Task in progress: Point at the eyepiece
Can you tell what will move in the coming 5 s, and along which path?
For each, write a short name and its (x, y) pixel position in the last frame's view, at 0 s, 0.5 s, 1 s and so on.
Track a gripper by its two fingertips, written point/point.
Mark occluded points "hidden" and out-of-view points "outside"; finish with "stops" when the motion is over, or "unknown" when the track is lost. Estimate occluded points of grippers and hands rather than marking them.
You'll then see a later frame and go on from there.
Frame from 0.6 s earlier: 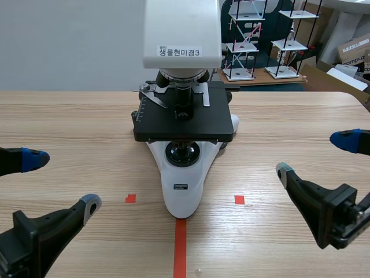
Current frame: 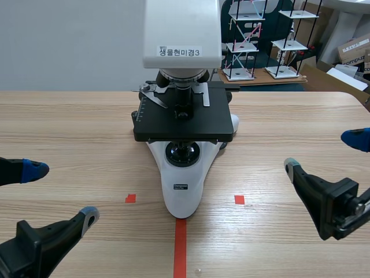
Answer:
right gripper: (344, 137)/(288, 163) (353, 109)/(298, 134) (361, 81)/(307, 104) (369, 53)/(317, 74) (354, 0)/(295, 4) outside outside outside outside outside outside

